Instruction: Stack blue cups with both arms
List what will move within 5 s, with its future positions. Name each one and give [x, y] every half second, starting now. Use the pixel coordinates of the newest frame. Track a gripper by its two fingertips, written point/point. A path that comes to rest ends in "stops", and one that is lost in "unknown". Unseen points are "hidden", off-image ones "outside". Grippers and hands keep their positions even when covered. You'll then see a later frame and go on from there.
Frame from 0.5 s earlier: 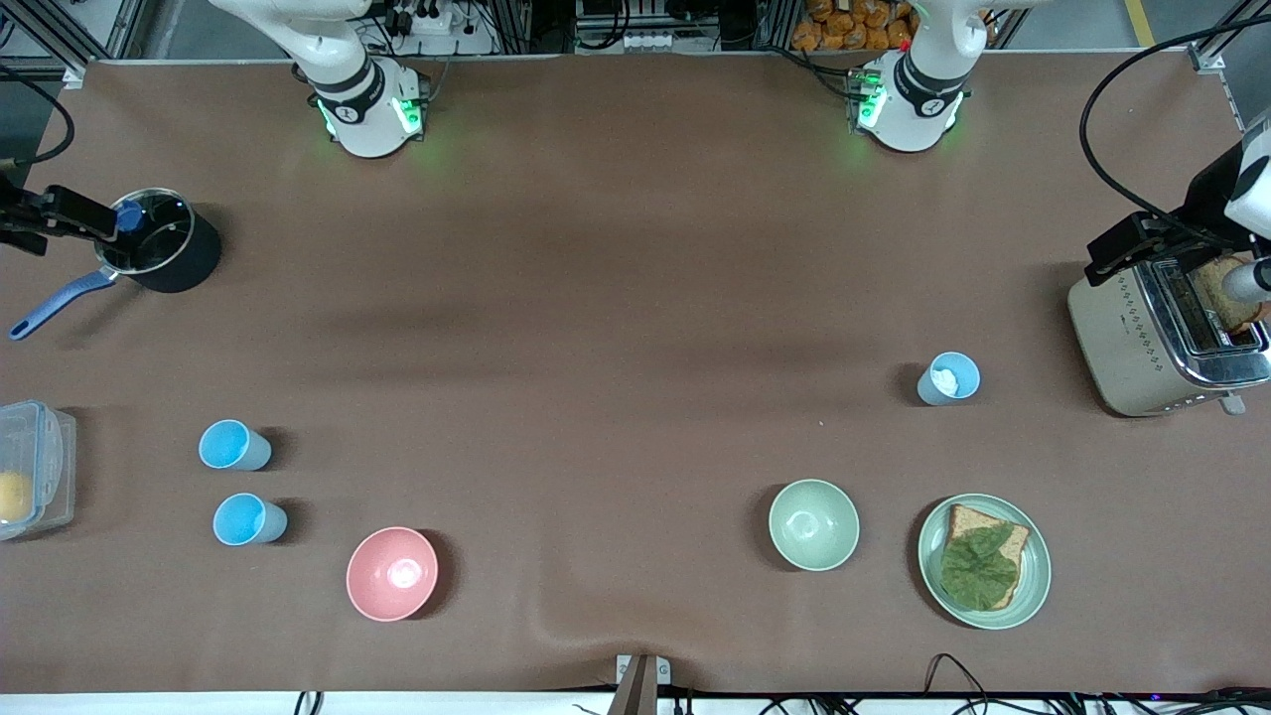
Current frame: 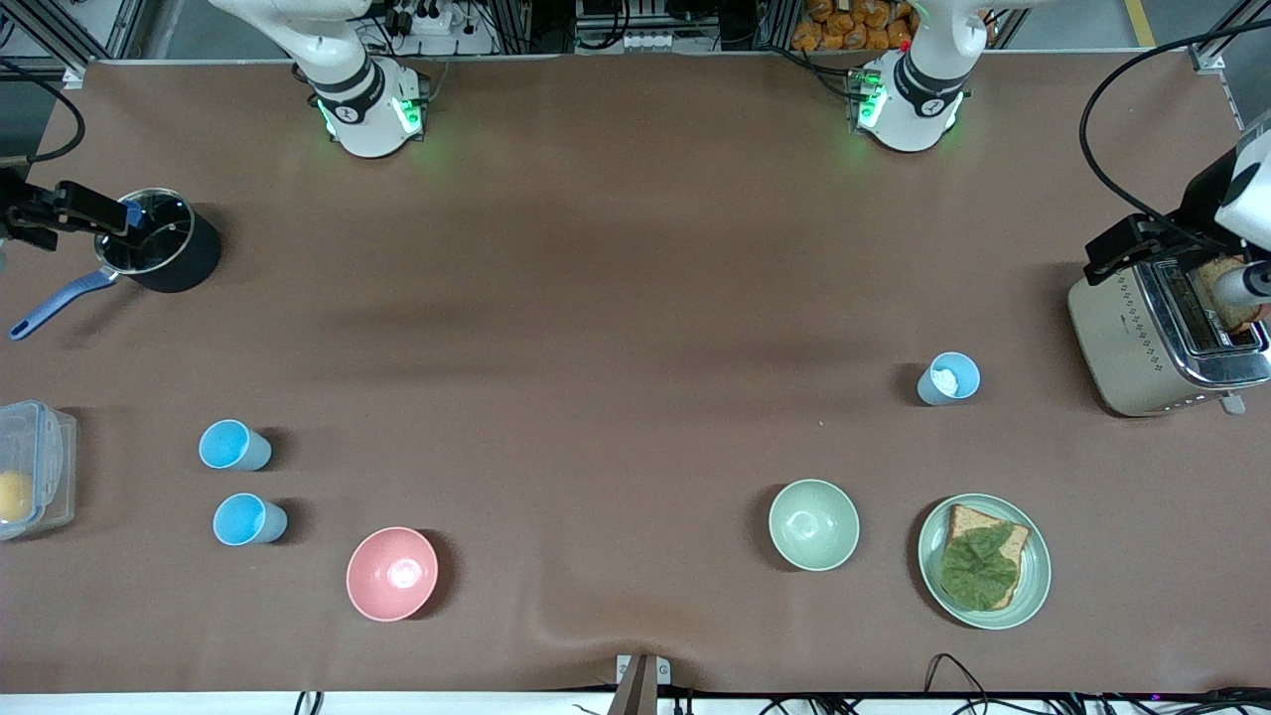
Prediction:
blue cup with white contents: [949, 379] [949, 379] [949, 379] [949, 379] [949, 379] [930, 387] [849, 383] [750, 365] [705, 353] [660, 341] [636, 335]
empty blue cup: [234, 445] [234, 445] [234, 445] [234, 445] [234, 445] [235, 447] [233, 448] [240, 437] [263, 418] [286, 398] [297, 387]
robot's left gripper: [1090, 280]/[1173, 268] [1014, 361]/[1082, 352] [964, 389]/[1020, 381] [944, 389]/[991, 383] [946, 384]/[978, 380] [956, 387]/[957, 387] [877, 393]/[879, 393] [716, 337]/[718, 336] [663, 309]/[665, 308] [659, 319]/[661, 318] [663, 335]/[665, 335]
robot's right gripper: [62, 243]/[138, 240] [85, 260]/[154, 260] [141, 362]/[199, 365] [203, 404]/[261, 399] [218, 417]/[275, 410] [224, 433]/[275, 424] [239, 434]/[250, 432] [237, 431]/[240, 431] [260, 409]/[262, 409] [288, 389]/[291, 388] [318, 373]/[320, 372]

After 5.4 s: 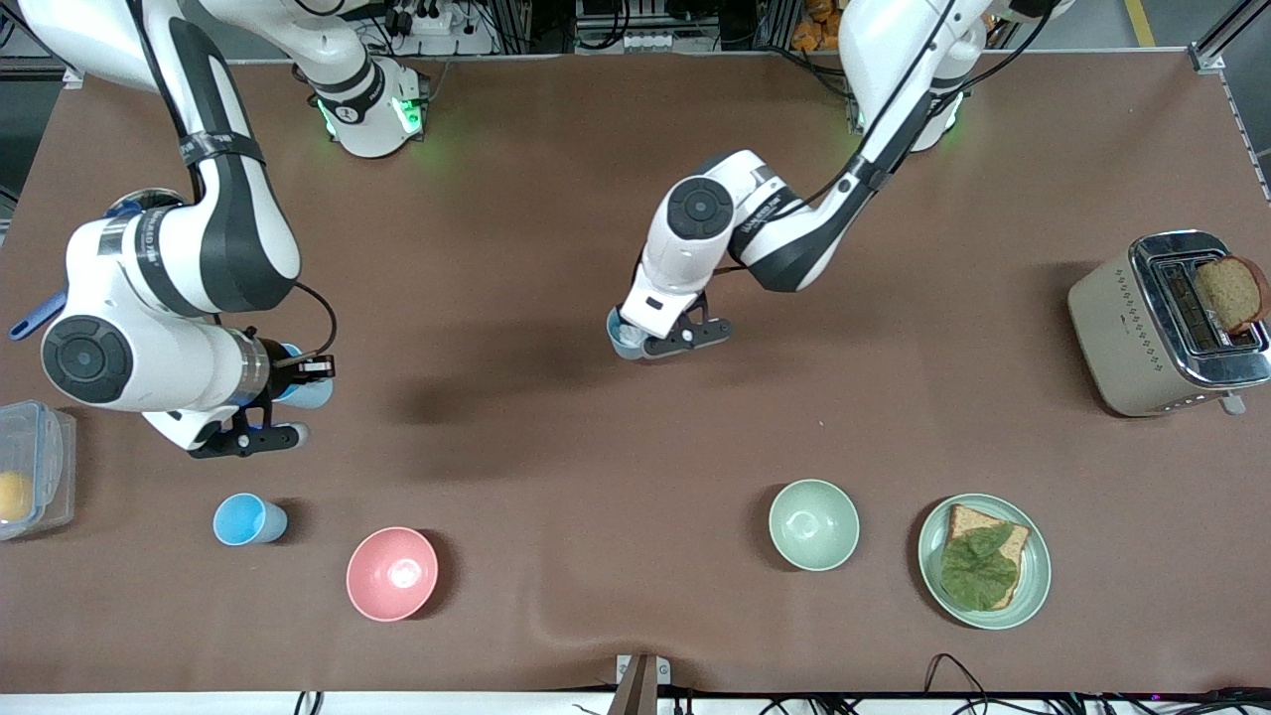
empty blue cup: [300, 383] [307, 383] [361, 372] [545, 336] hidden hidden hidden [628, 314] stops
robot's left gripper: [648, 326]/[650, 325] [633, 319]/[643, 317] [670, 361]/[724, 346] [901, 367]/[969, 343] [1023, 331]/[1099, 314] [1100, 310]/[1182, 294] [1108, 297]/[1189, 281] [1092, 295]/[1170, 281] stops
robot's right gripper: [316, 374]/[319, 374] [322, 376]/[324, 376] [374, 366]/[377, 366] [538, 310]/[541, 311] [616, 313]/[618, 314] [642, 303]/[645, 303] [647, 306]/[651, 307] [596, 333]/[644, 342] [410, 354]/[476, 352] [236, 330]/[306, 327] [139, 256]/[217, 250]

